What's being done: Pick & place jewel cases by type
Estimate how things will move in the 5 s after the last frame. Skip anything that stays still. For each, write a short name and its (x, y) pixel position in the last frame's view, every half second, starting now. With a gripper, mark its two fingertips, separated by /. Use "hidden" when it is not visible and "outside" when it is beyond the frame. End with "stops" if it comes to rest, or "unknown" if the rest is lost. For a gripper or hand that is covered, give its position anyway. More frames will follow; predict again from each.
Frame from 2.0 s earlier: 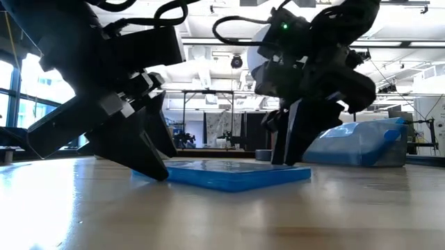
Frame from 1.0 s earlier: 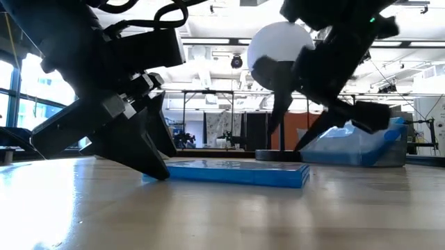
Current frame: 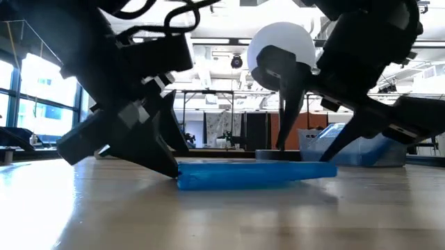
translucent blue jewel case: (252, 174) (257, 176) (256, 168) (254, 160) (253, 147) (251, 131) (270, 106) (318, 69) (348, 71) (358, 92) (363, 107)
robot's left gripper: (188, 150)/(182, 172) (185, 160)/(178, 182) (191, 152)/(169, 177) (199, 156)/(172, 180) (219, 150)/(201, 174) (215, 149)/(201, 172) (180, 156)/(175, 176) (173, 159)/(172, 177) (176, 157)/(177, 175) stops
robot's right gripper: (310, 166)/(276, 146) (324, 189)/(290, 169) (308, 180)/(280, 160) (298, 179)/(268, 157) (261, 145)/(238, 117) (275, 152)/(261, 138) (276, 115)/(274, 111) (299, 47)/(299, 46) (345, 62)/(346, 63) (345, 103)/(346, 104) (348, 116)/(350, 117)

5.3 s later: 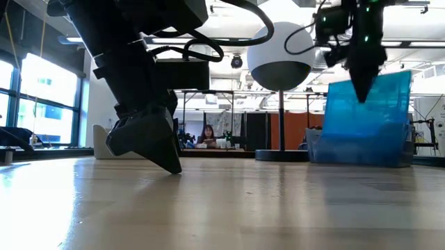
translucent blue jewel case: (366, 117) (362, 137) stops
robot's left gripper: (177, 156)/(178, 175) (176, 157)/(176, 176) (149, 56)/(147, 58) (107, 27)/(113, 21) (97, 66)/(101, 53) (101, 81)/(108, 70) (101, 83)/(109, 74) (105, 83)/(110, 72) stops
robot's right gripper: (361, 104)/(361, 104) (349, 84)/(350, 85) (346, 32)/(349, 37) outside outside/(360, 6) (357, 18)/(345, 30) (344, 46)/(336, 55) stops

